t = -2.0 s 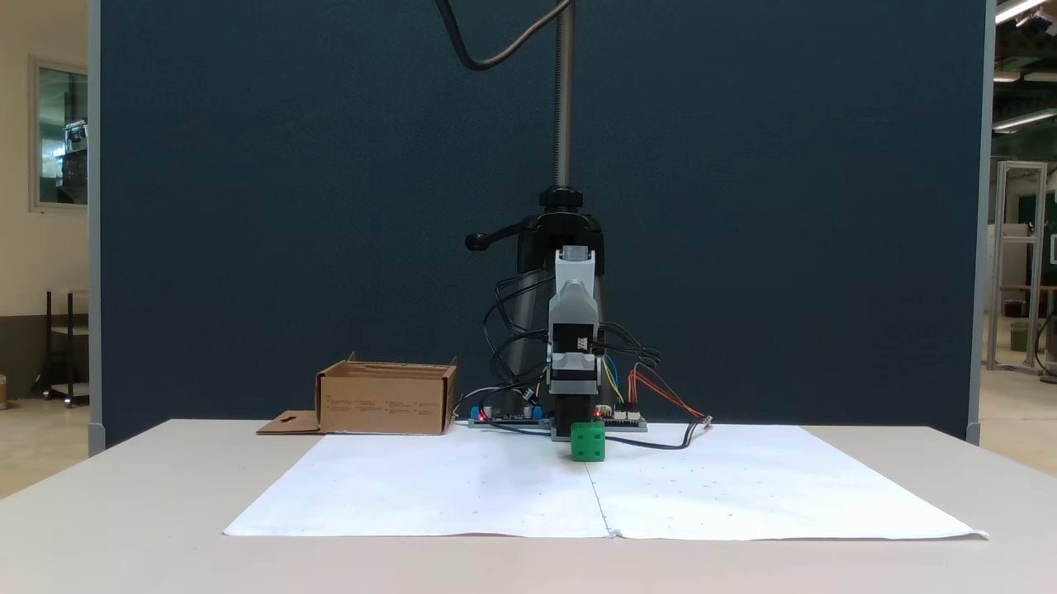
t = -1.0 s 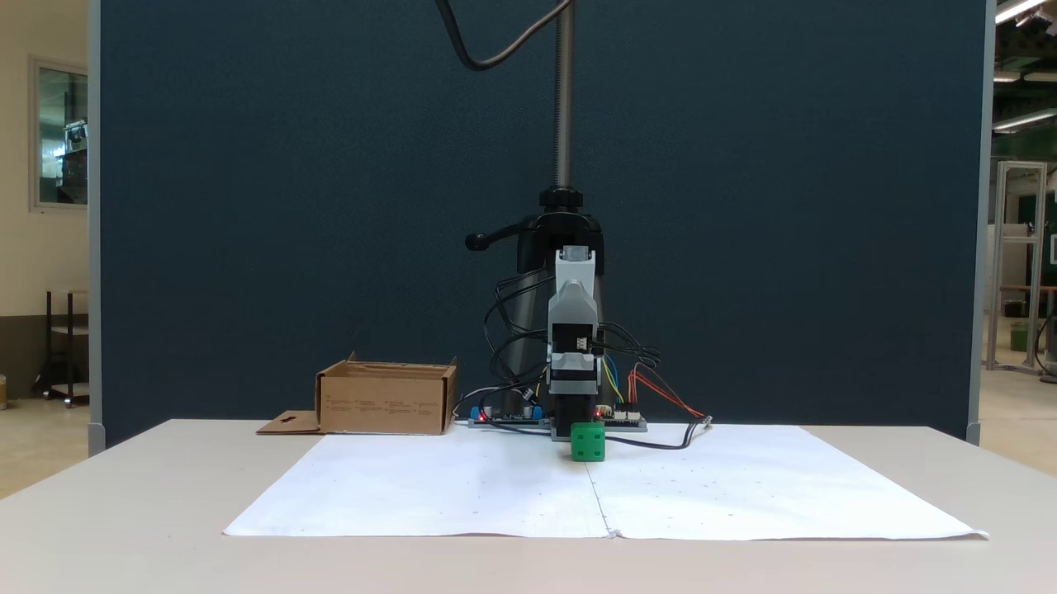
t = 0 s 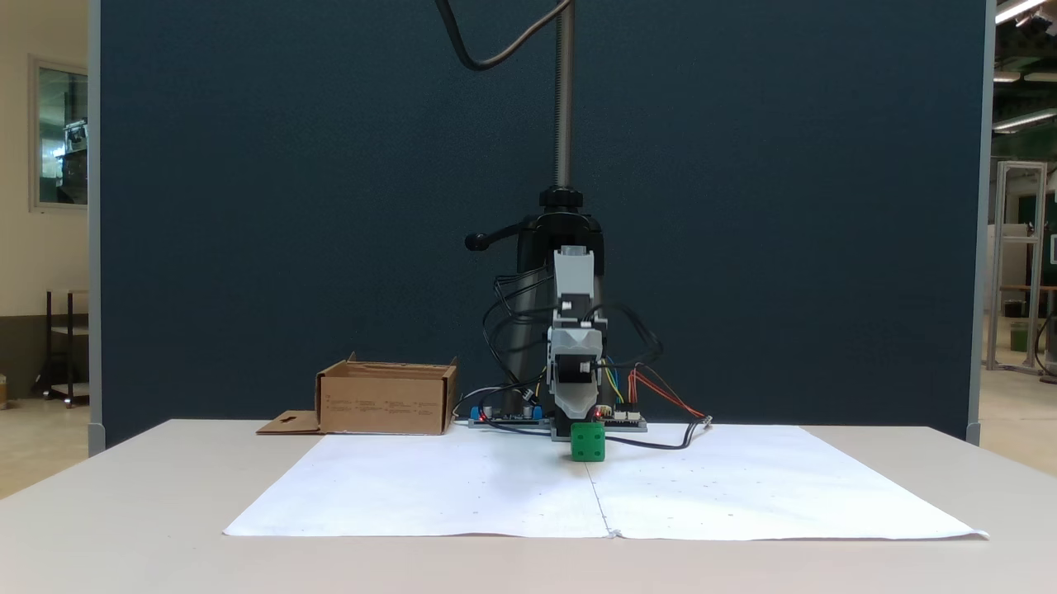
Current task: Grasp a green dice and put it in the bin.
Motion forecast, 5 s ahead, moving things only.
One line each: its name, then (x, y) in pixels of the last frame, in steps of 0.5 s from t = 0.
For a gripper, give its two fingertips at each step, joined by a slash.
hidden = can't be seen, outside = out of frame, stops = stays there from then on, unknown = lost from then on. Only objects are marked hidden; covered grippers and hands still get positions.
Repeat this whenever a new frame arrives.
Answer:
grey robot gripper: (576, 343)/(576, 414) (575, 327)/(576, 396) (576, 315)/(575, 376) (576, 358)/(575, 375) (574, 368)/(574, 372) (572, 379)/(572, 378) (574, 397)/(574, 393) (577, 408)/(575, 403) (579, 414)/(577, 409) (580, 426)/(579, 418) (581, 440)/(580, 432)

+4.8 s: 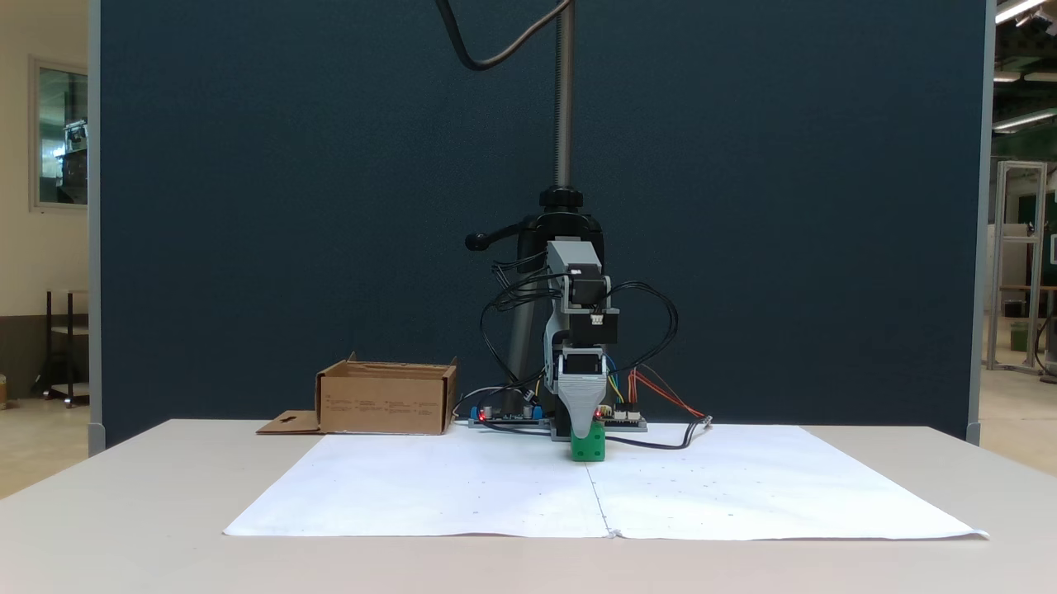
green dice: (588, 442) (588, 442) (588, 442) (588, 442) (588, 442) (588, 442) (588, 442) (569, 413) (522, 340) (416, 331) (400, 345)
grey robot gripper: (581, 436)/(580, 427) (581, 447)/(580, 438) (582, 458)/(580, 448) (583, 462)/(581, 451) (583, 464)/(581, 452) (582, 465)/(581, 452) (581, 463)/(580, 452) (559, 429)/(563, 427) (502, 345)/(522, 363) (390, 333)/(426, 350) (368, 350)/(411, 365)

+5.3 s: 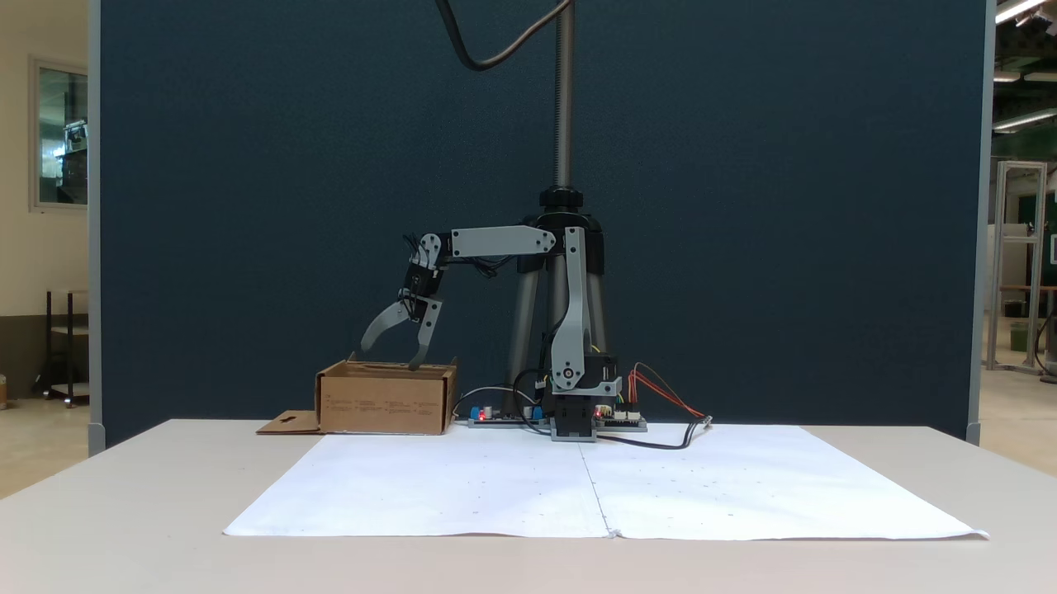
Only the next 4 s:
grey robot gripper: (353, 358)/(410, 371) (345, 289)/(391, 333) (510, 282)/(527, 337) (543, 300)/(551, 360) (572, 312)/(572, 376) (583, 298)/(581, 362) (583, 284)/(581, 344) (580, 272)/(580, 332) (580, 269)/(580, 330)

